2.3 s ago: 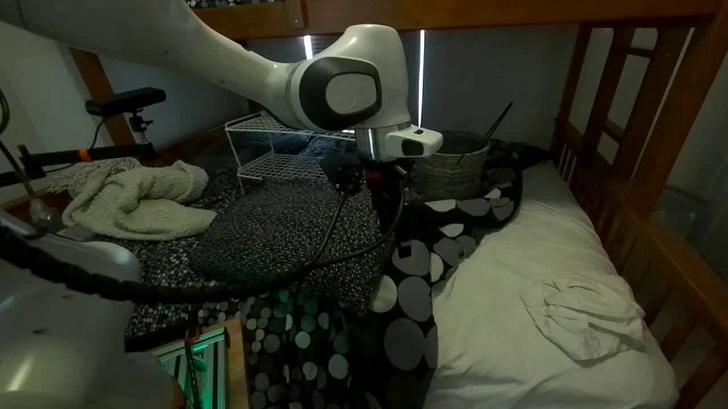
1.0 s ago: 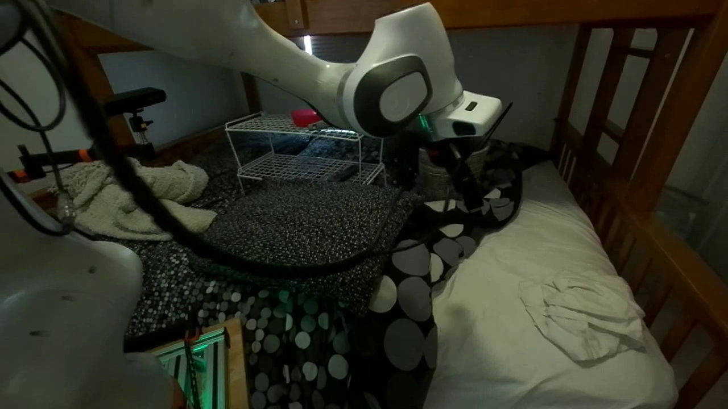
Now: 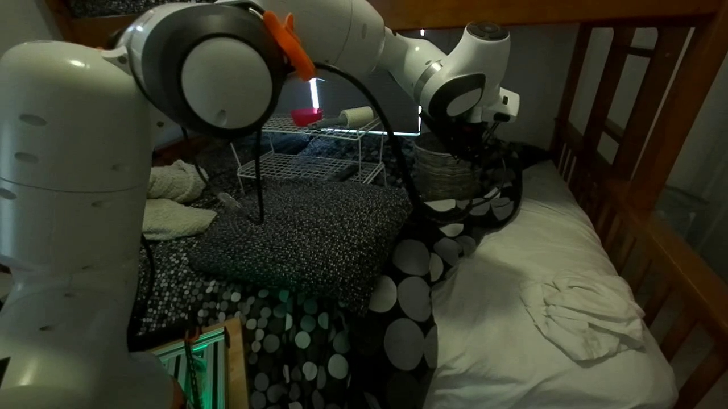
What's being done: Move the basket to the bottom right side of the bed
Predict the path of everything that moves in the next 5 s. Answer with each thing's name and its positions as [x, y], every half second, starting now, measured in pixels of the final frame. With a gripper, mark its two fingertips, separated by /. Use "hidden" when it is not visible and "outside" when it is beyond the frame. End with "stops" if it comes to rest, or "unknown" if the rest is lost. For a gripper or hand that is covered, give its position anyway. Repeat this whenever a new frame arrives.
gripper: [474, 169]/[455, 148] [474, 163]/[462, 139] [448, 160]/[440, 137] [442, 159]/[435, 136] [444, 166]/[441, 144] [453, 176]/[449, 154] [448, 178]/[447, 166] [441, 185]/[441, 185] [445, 170]/[443, 162] [443, 151]/[437, 132] [462, 161]/[457, 141]

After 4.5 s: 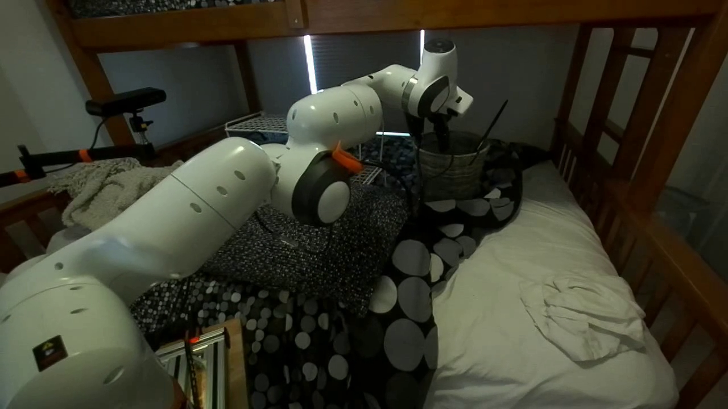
woven wicker basket: [449, 169] [449, 169] [449, 169] [449, 169] [450, 169] [452, 170] [455, 172] [462, 175] [464, 161] [467, 144] [479, 147]
black clothes hanger: [477, 145] [477, 145] [477, 145] [477, 145] [477, 145] [478, 147] [482, 150] [494, 155] [497, 138] [495, 115] [502, 118]
gripper: [444, 150]/[438, 131] [462, 161]/[457, 141] [471, 157]/[467, 134] [466, 163]/[464, 140] [456, 176]/[458, 154] [449, 190]/[454, 170] [459, 184]/[461, 171] [466, 179]/[467, 175] [466, 165]/[466, 162] [468, 130]/[467, 127] [471, 131]/[472, 128]

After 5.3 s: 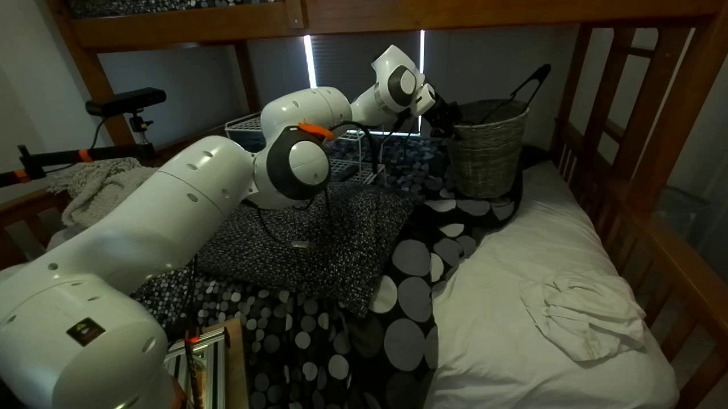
woven wicker basket: [487, 149] [484, 158] [490, 168] [483, 181] [477, 182] [470, 184] [466, 183] [465, 171] [461, 166] [462, 167] [468, 166]
black clothes hanger: [506, 120] [504, 134] [509, 141] [498, 151] [497, 145] [497, 148] [490, 156] [465, 151] [458, 142] [459, 142] [466, 139]
gripper: [461, 138]/[462, 135] [459, 148]/[461, 145] [458, 149]/[460, 147] [442, 153]/[445, 151] [439, 155]/[442, 153] [429, 147]/[432, 145] [428, 155]/[431, 153] [426, 139]/[428, 137] [418, 142]/[421, 140] stops

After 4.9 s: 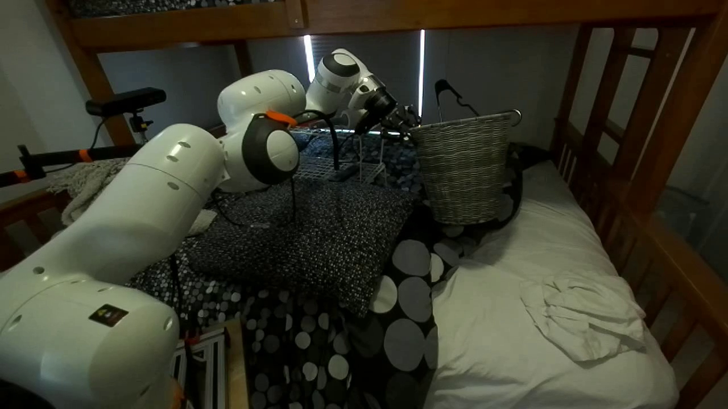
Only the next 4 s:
woven wicker basket: [463, 167] [481, 164] [499, 160] [512, 181] [524, 202] [536, 223] [540, 241] [533, 246] [522, 246]
black clothes hanger: [460, 142] [482, 131] [505, 120] [522, 141] [538, 162] [554, 183] [559, 200] [546, 207] [528, 210]
gripper: [418, 143]/[421, 140] [426, 139]/[429, 137] [446, 132]/[450, 129] [465, 133]/[469, 130] [480, 151]/[484, 149] [486, 183]/[490, 181] [491, 206]/[504, 202] [484, 201]/[518, 192] [482, 165]/[519, 150]

